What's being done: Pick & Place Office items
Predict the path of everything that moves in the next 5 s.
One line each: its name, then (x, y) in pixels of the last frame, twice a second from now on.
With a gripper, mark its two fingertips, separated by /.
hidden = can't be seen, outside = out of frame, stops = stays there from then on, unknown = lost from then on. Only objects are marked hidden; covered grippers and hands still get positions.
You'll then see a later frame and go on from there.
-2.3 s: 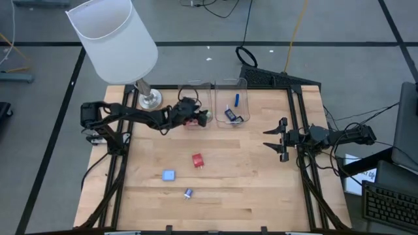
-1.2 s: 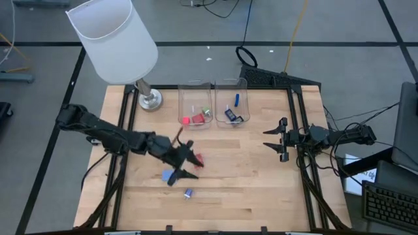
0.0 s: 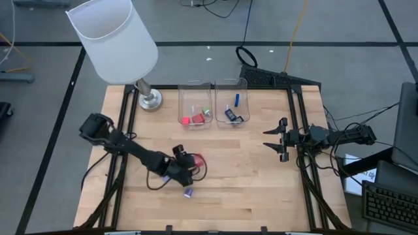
red plug adapter: (198, 161) (202, 161) (204, 161) (206, 161) (207, 161) (207, 163) (202, 167) (196, 171) (194, 174) stops
robot's left gripper: (194, 159)/(197, 168) (197, 158)/(201, 166) (201, 164)/(204, 171) (205, 160)/(207, 169) (211, 152)/(214, 161) (211, 159)/(213, 168) (199, 168)/(201, 176) (196, 167)/(197, 176) (198, 168)/(196, 177) (199, 168)/(198, 178) (201, 171)/(200, 181)

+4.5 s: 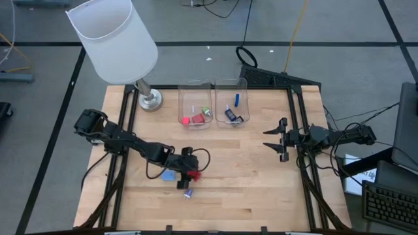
robot's left gripper: (199, 168)/(198, 178) (201, 171)/(200, 181) (198, 167)/(195, 182) (198, 168)/(194, 182) (200, 168)/(201, 182) (199, 166)/(197, 180) (200, 155)/(202, 169) (192, 159)/(196, 172) (189, 163)/(191, 177) (188, 164)/(191, 175) (189, 164)/(191, 173)

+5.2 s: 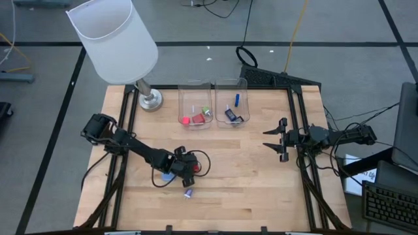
red plug adapter: (194, 168) (194, 168) (194, 168) (198, 163) (203, 153) (205, 133) (200, 111) (195, 102) (193, 100) (197, 100) (200, 101)
robot's left gripper: (189, 164)/(192, 172) (189, 162)/(193, 171) (197, 164)/(198, 173) (200, 157)/(202, 167) (206, 153)/(207, 162) (209, 132)/(211, 141) (201, 104)/(206, 109) (193, 96)/(198, 100) (189, 99)/(196, 101) (195, 96)/(202, 98) (196, 99)/(203, 102)

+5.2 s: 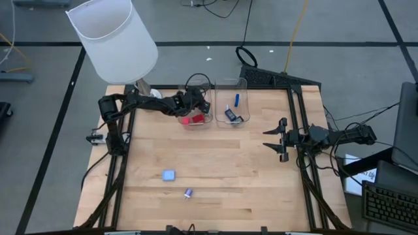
robot's left gripper: (196, 99)/(204, 102) (196, 98)/(205, 104) (192, 98)/(201, 106) (194, 138)/(197, 151) (190, 187)/(188, 202) (193, 197)/(192, 210) (190, 203)/(190, 216) (188, 196)/(188, 209) (180, 199)/(182, 211) (180, 193)/(181, 205) (184, 179)/(187, 191)

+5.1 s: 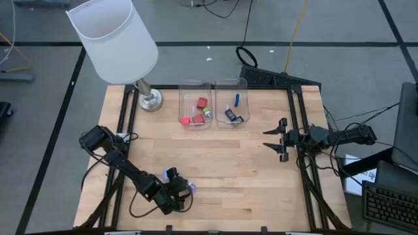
small purple plug adapter: (191, 187) (192, 187) (192, 186) (192, 186) (192, 186) (192, 187) (191, 187) (191, 187) (191, 187) (194, 176) (199, 158)
robot's left gripper: (186, 179)/(189, 191) (195, 177)/(197, 189) (196, 176)/(199, 187) (196, 175)/(199, 187) (196, 175)/(199, 187) (197, 177)/(198, 185) (197, 177)/(198, 185) (197, 177)/(198, 185) (197, 177)/(199, 185) (199, 176)/(200, 184) (199, 162)/(201, 169)

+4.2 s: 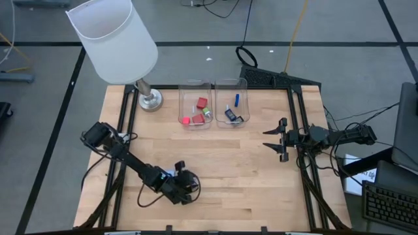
small purple plug adapter: (191, 187) (196, 169) (201, 151) (206, 134) (206, 117) (191, 102) (172, 107) (167, 124) (172, 122) (176, 120) (178, 120)
robot's left gripper: (198, 178)/(199, 184) (199, 169)/(201, 176) (200, 151)/(202, 159) (211, 130)/(213, 137) (212, 109)/(214, 115) (200, 98)/(203, 103) (169, 98)/(171, 104) (168, 112)/(169, 118) (173, 123)/(173, 123) (170, 122)/(172, 124) (173, 121)/(181, 127)

